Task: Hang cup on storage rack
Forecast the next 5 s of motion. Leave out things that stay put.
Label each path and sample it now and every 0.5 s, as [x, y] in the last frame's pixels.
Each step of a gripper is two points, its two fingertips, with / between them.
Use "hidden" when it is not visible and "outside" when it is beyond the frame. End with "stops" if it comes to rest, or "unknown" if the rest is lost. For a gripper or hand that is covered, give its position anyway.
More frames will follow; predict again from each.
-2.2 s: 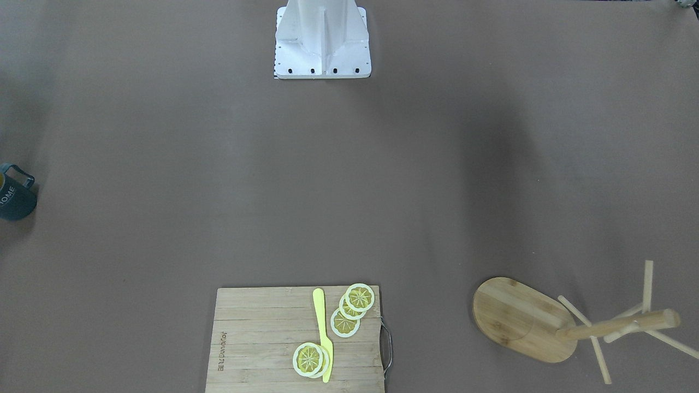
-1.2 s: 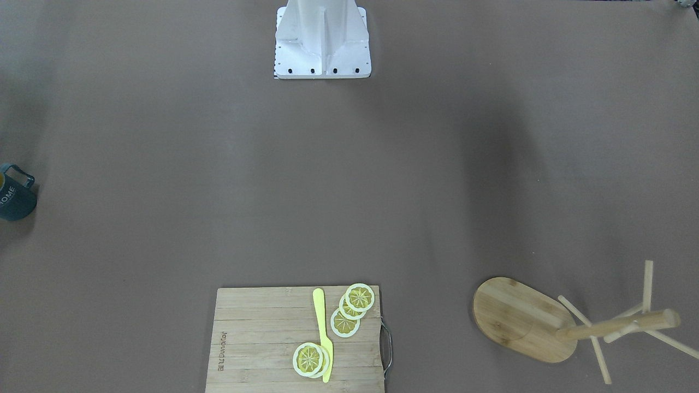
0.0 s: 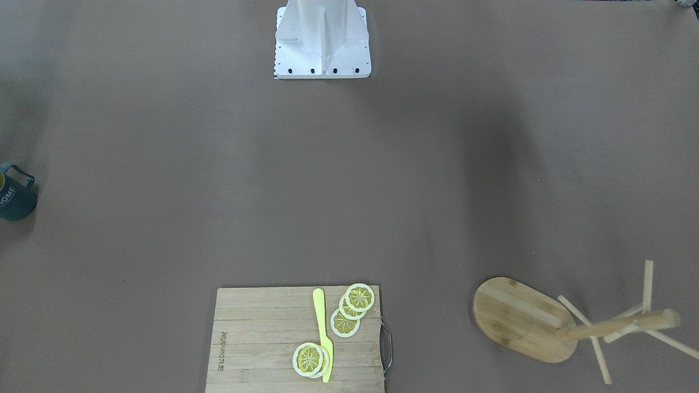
dark teal mug: [11, 193] [11, 193] [11, 193] [12, 193] [14, 193] [15, 193] [74, 193] [193, 192] [271, 184] [298, 168] [324, 152]
robot's left gripper: outside outside outside outside outside outside outside outside outside/[678, 185] outside/[667, 187] outside/[658, 187]
robot's right gripper: outside outside outside outside outside outside [16, 200]/[15, 200] [162, 200]/[160, 200] [284, 170]/[282, 169] [319, 147]/[317, 146] [314, 142]/[312, 141]

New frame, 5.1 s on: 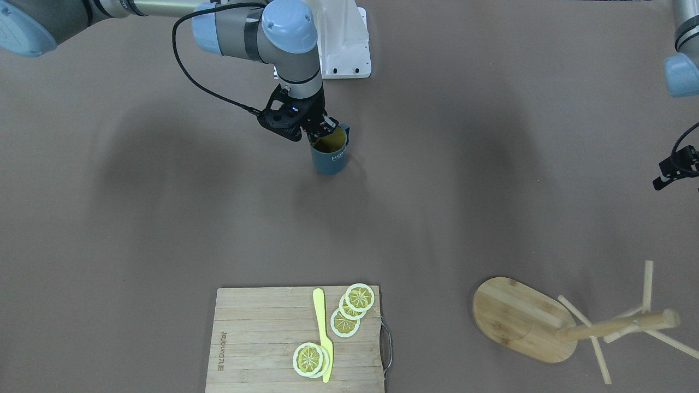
robot's left gripper: [698, 194]/[657, 187] [682, 195]/[642, 188] [618, 186]/[580, 178] [518, 169]/[479, 152] [412, 160]/[377, 141] [375, 150]/[346, 130] [370, 136]/[344, 119] [359, 125]/[336, 108] [354, 125]/[333, 108] [356, 130]/[335, 113] [360, 137]/[339, 121]
robot's right gripper: [314, 141]/[312, 141] [315, 140]/[311, 138] [319, 135]/[294, 125] [273, 144]/[236, 133] [216, 167]/[176, 158] [188, 179]/[147, 170] [167, 189]/[124, 180] [160, 194]/[117, 185] [154, 194]/[110, 185] stops

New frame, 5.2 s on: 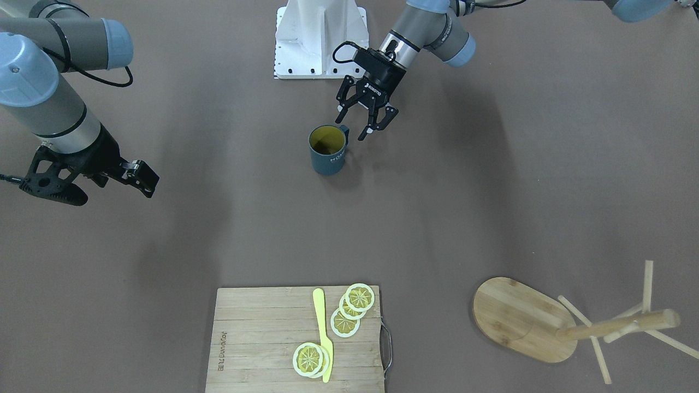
dark teal mug: [329, 150] [329, 151] [331, 155] [344, 169] [403, 199] [462, 229] [513, 259] [530, 288] [545, 310] [559, 326] [573, 341]
robot's left gripper: [359, 139]/[338, 123] [353, 140]/[336, 126] [344, 136]/[338, 131] [359, 153]/[352, 148] [403, 177]/[395, 172] [476, 206]/[469, 203] [534, 231]/[530, 232] [543, 249]/[543, 252] [563, 284]/[570, 289] [585, 306]/[597, 312] [594, 311]/[607, 317]

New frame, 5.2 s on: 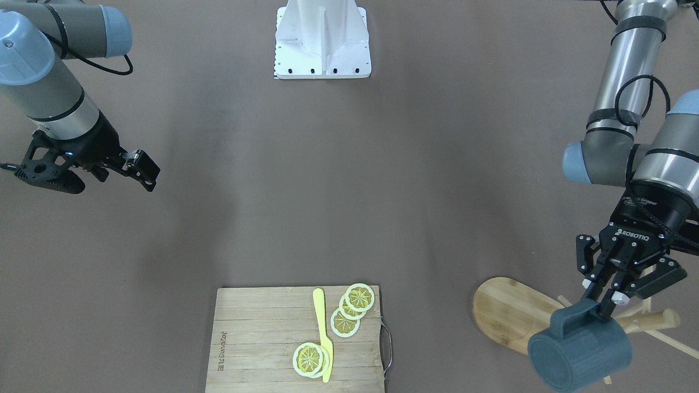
dark teal mug: [580, 348] [584, 342] [588, 336] [591, 329] [596, 332] [600, 338] stops
robot's left gripper: [586, 311]/[599, 317] [587, 307]/[601, 314] [593, 298]/[607, 304] [598, 292]/[611, 298] [600, 291]/[613, 296] [601, 291]/[614, 297] [601, 289]/[616, 295] [582, 264]/[645, 287] [589, 221]/[652, 232] [602, 207]/[624, 195] [632, 215]/[623, 196]

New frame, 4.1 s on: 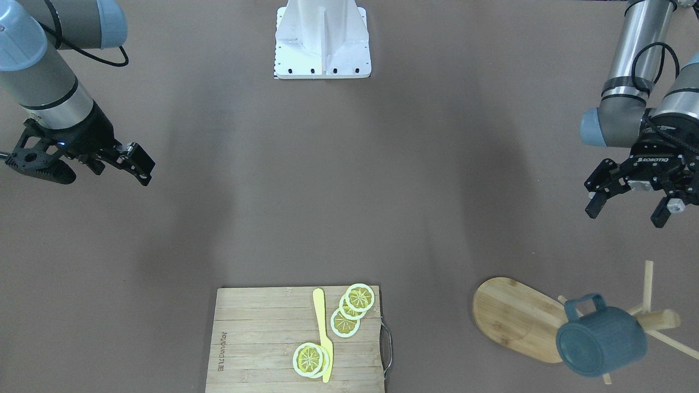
robot's left gripper: [591, 217]/[651, 225] [606, 208]/[622, 194] [637, 216]/[626, 198] outside/[662, 222] outside/[681, 233] outside/[682, 210] outside/[664, 177] outside/[668, 153] outside/[665, 149] stops
robot's right gripper: [147, 182]/[104, 172] [146, 183]/[102, 174] [145, 183]/[101, 175] [129, 189]/[83, 180] [56, 198]/[3, 192] outside outside outside outside outside outside

